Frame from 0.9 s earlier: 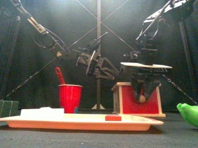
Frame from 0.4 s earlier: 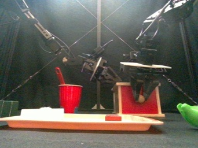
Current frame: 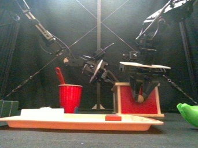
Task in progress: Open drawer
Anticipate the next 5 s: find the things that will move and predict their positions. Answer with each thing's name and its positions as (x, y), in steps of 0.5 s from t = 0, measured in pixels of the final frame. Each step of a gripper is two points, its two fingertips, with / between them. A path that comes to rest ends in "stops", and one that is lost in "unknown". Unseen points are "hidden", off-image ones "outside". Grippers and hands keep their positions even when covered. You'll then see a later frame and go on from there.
red-fronted drawer with wooden knob: (138, 100) (138, 100) (138, 100) (140, 100) (142, 100) (144, 99) (145, 99) (146, 99) (148, 99) stops
right gripper: (136, 101)/(144, 101) (135, 102)/(144, 101) (135, 102)/(144, 101) (139, 101)/(147, 101) (140, 101)/(149, 101) (143, 100)/(152, 100) (144, 100)/(154, 101) (145, 100)/(155, 101) (148, 100)/(159, 101) stops

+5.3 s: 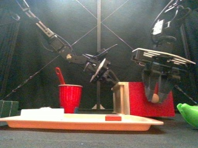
red-fronted drawer with wooden knob: (149, 99) (150, 99) (151, 99) (154, 97) (157, 95) (159, 94) (159, 94) (160, 96) (160, 99) (159, 100) (159, 100)
right gripper: (150, 101)/(161, 103) (151, 101)/(162, 103) (153, 102)/(164, 103) (160, 99)/(171, 100) (166, 96)/(178, 97) (170, 94)/(182, 96) (170, 95)/(182, 96) (171, 97)/(183, 99) (168, 95)/(185, 99) (163, 90)/(184, 95) (159, 84)/(178, 90)

